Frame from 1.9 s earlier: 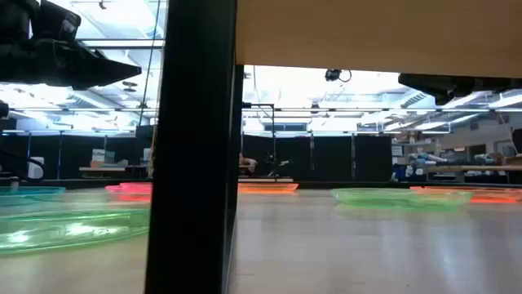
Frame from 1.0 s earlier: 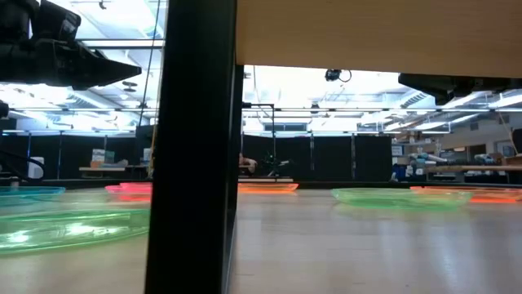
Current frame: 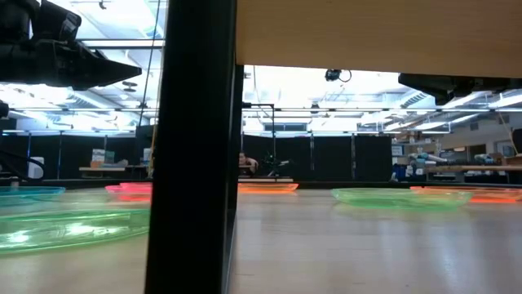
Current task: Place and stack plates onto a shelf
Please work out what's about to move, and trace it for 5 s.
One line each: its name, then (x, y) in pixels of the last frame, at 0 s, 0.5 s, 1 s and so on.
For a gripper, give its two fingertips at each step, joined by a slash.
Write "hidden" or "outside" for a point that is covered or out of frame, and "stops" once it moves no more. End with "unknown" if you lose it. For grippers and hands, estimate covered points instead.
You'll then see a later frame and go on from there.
right gripper: (399, 78)/(399, 81) (399, 78)/(399, 81) (399, 78)/(399, 80) (398, 78)/(398, 80) (397, 78)/(397, 81) outside outside outside outside (441, 173)/(436, 171) (448, 184)/(442, 181)

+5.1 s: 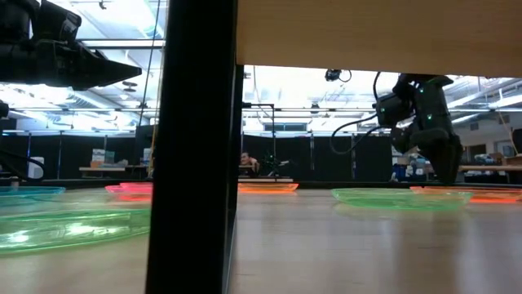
orange plastic plate: (468, 194) (468, 194) (466, 193) (459, 188) (449, 185) (413, 176) (387, 158) (377, 135) (373, 94) hidden hidden
right gripper: (450, 186)/(443, 183) (450, 189)/(443, 186) (451, 191)/(445, 188) (450, 191)/(447, 189) (445, 187)/(442, 185) (417, 167)/(415, 165) (396, 144)/(394, 142) (388, 120)/(387, 119) (384, 90)/(383, 88) outside outside

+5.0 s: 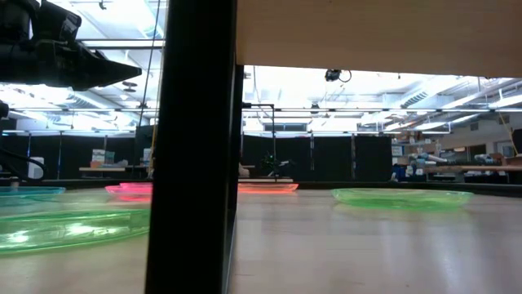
left gripper: (141, 72)/(141, 69) (141, 72)/(141, 69) (141, 72)/(141, 69) (141, 72)/(141, 69) (141, 72)/(141, 69) (141, 72)/(141, 69) (138, 58)/(140, 60) (136, 44)/(139, 50) (140, 42)/(143, 52) (155, 41)/(156, 52) (190, 80)/(187, 87)

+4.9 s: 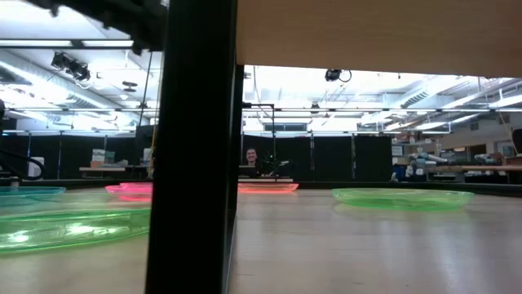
pink plastic plate: (150, 188) (150, 188) (150, 188) (150, 188) (150, 188) (150, 188) (150, 188) (150, 188) (143, 183) (152, 175) (157, 171)
left gripper: (193, 68)/(189, 76) (173, 122)/(173, 126) (132, 152)/(139, 154) (127, 173)/(137, 174) (126, 183)/(135, 182) (129, 186)/(136, 185) (131, 188)/(138, 185) (134, 188)/(139, 185) (134, 188)/(137, 186) (148, 174)/(150, 173) (156, 166)/(158, 165)

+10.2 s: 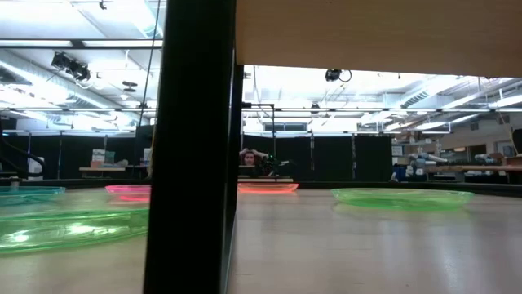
left gripper: outside outside (208, 49)/(206, 56) (206, 83)/(205, 89) (209, 121)/(208, 125) (216, 145)/(216, 148) (222, 169)/(223, 170) (226, 183)/(227, 182) (228, 189)/(230, 187) stops

